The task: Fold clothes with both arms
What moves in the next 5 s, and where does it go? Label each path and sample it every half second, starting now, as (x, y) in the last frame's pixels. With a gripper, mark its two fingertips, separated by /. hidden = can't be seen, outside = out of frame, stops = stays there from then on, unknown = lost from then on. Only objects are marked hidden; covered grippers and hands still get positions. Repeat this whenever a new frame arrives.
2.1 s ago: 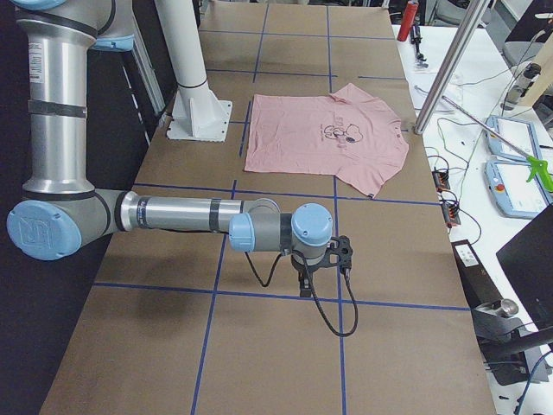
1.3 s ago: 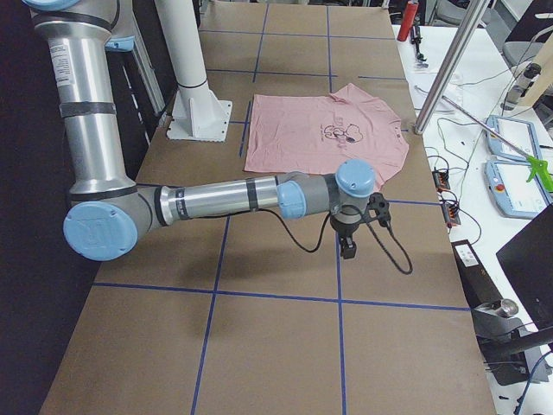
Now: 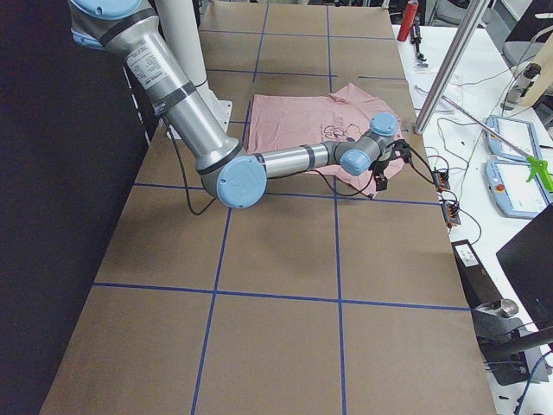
robot's left gripper: (344, 1)/(337, 8) (345, 0)/(339, 7) (345, 0)/(339, 7) outside/(339, 7) outside/(340, 7) outside/(340, 6) outside/(340, 7) outside/(340, 6) outside/(340, 6) outside/(342, 7) (347, 25)/(347, 31)
robot's right gripper: (371, 171)/(378, 190) (367, 180)/(374, 198) (369, 186)/(374, 202) (368, 188)/(373, 202) (370, 193)/(371, 195) (373, 174)/(373, 175) (361, 148)/(361, 148) (367, 142)/(367, 142) (367, 138)/(367, 139) (363, 131)/(367, 142) (355, 120)/(358, 135)

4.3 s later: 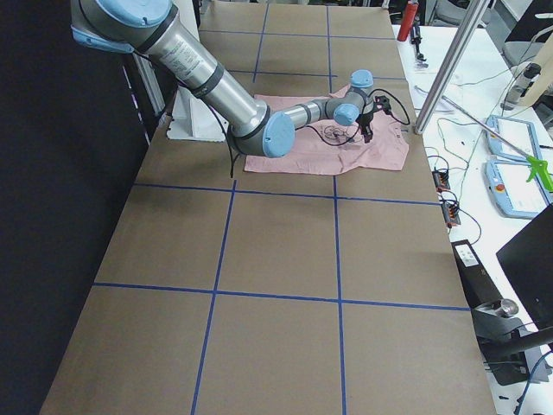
robot's left gripper: outside/(340, 6) (349, 11)/(346, 17) (346, 48)/(348, 56) (347, 74)/(350, 83) (345, 80)/(348, 89) (346, 82)/(349, 90) (348, 85)/(349, 89) (354, 86)/(354, 86) (361, 90)/(361, 90) (357, 109)/(357, 109) (355, 106)/(359, 111)
robot's right gripper: (363, 135)/(366, 142) (359, 121)/(363, 136) (350, 128)/(351, 145) (347, 136)/(348, 155) (346, 135)/(347, 154) (346, 135)/(347, 153) (346, 136)/(346, 155) (345, 139)/(345, 158) (343, 142)/(344, 161) stops

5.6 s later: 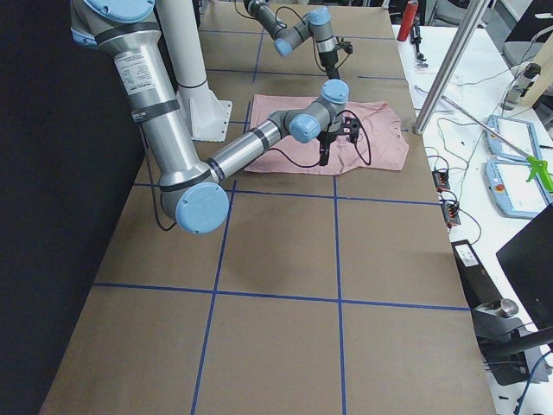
robot's left gripper: (332, 87)/(336, 93) (303, 76)/(304, 83) (297, 73)/(298, 80) (296, 73)/(297, 79) (296, 73)/(297, 79) (295, 73)/(297, 80) (295, 73)/(296, 80) (295, 73)/(296, 80) (275, 84)/(279, 91) (255, 91)/(261, 100) (255, 90)/(261, 100)
robot's right gripper: (321, 146)/(321, 165) (289, 152)/(285, 171) (266, 155)/(261, 172) (262, 158)/(256, 175) (255, 156)/(249, 173) (252, 159)/(247, 175) (251, 163)/(247, 174) (250, 167)/(250, 168) (253, 161)/(253, 161) (254, 156)/(254, 157) (254, 155)/(254, 156)

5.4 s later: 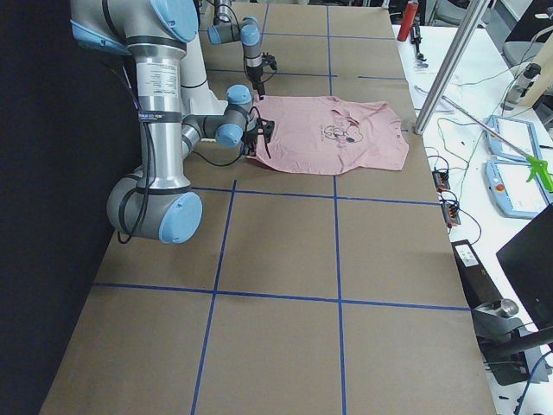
pink T-shirt: (327, 135) (327, 135) (327, 135) (325, 134) (323, 133) (320, 131) (313, 128) (307, 126) (313, 124) (322, 123) (324, 124)
robot's left gripper: (255, 90)/(261, 100) (255, 92)/(260, 102) (255, 94)/(260, 102) (257, 98)/(258, 100) (256, 96)/(256, 96) (245, 85)/(245, 85) (229, 69)/(229, 69) (239, 65)/(239, 65) (279, 62)/(279, 62) (321, 67)/(321, 67) (338, 74)/(338, 74)
robot's right gripper: (254, 155)/(254, 156) (254, 155)/(254, 155) (254, 155)/(254, 155) (254, 155)/(254, 155) (253, 152)/(253, 152) (243, 145)/(243, 146) (223, 137)/(223, 137) (237, 135)/(237, 135) (288, 134)/(288, 134) (335, 133)/(335, 134) (357, 141)/(357, 141)

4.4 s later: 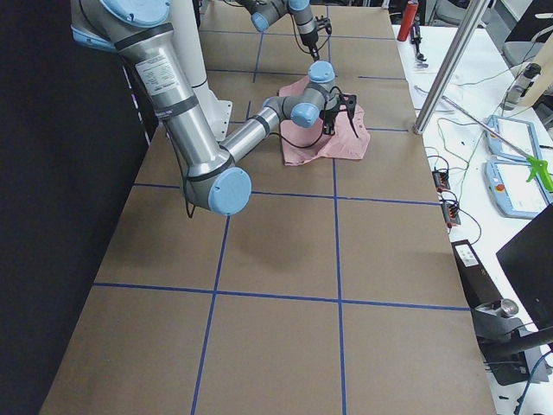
robot's left gripper: (317, 66)/(317, 66) (337, 73)/(337, 73) (341, 78)/(341, 78) (342, 79)/(342, 79) (341, 76)/(343, 81) (339, 70)/(344, 80) (338, 68)/(342, 77) stops
robot's right gripper: (332, 133)/(332, 134) (356, 140)/(356, 140) (361, 143)/(361, 143) (354, 142)/(354, 143) (355, 137)/(354, 147) (341, 131)/(339, 148) (309, 141)/(306, 158) (301, 151)/(299, 166) (300, 158)/(299, 165) (300, 160)/(300, 160) (298, 159)/(298, 159)

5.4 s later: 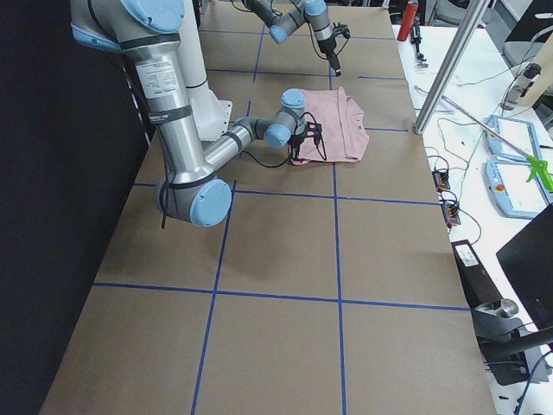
pink T-shirt: (327, 127) (327, 127) (327, 127) (327, 127) (327, 127) (322, 130) (307, 142) (293, 153) (286, 155) (279, 157) (272, 159)
robot's left gripper: (333, 69)/(338, 77) (333, 69)/(338, 77) (333, 69)/(338, 77) (333, 69)/(338, 77) (333, 69)/(338, 77) (333, 69)/(338, 77) (332, 70)/(337, 78) (328, 73)/(333, 81) (323, 74)/(328, 81) (299, 90)/(306, 97) (274, 101)/(283, 110)
robot's right gripper: (296, 159)/(296, 159) (295, 154)/(294, 165) (295, 153)/(293, 169) (294, 159)/(293, 166) (295, 161)/(295, 161) (295, 157)/(295, 158) (280, 167)/(280, 167) (239, 173)/(239, 173) (212, 170)/(212, 171) (233, 147)/(226, 161) (249, 139)/(240, 156)

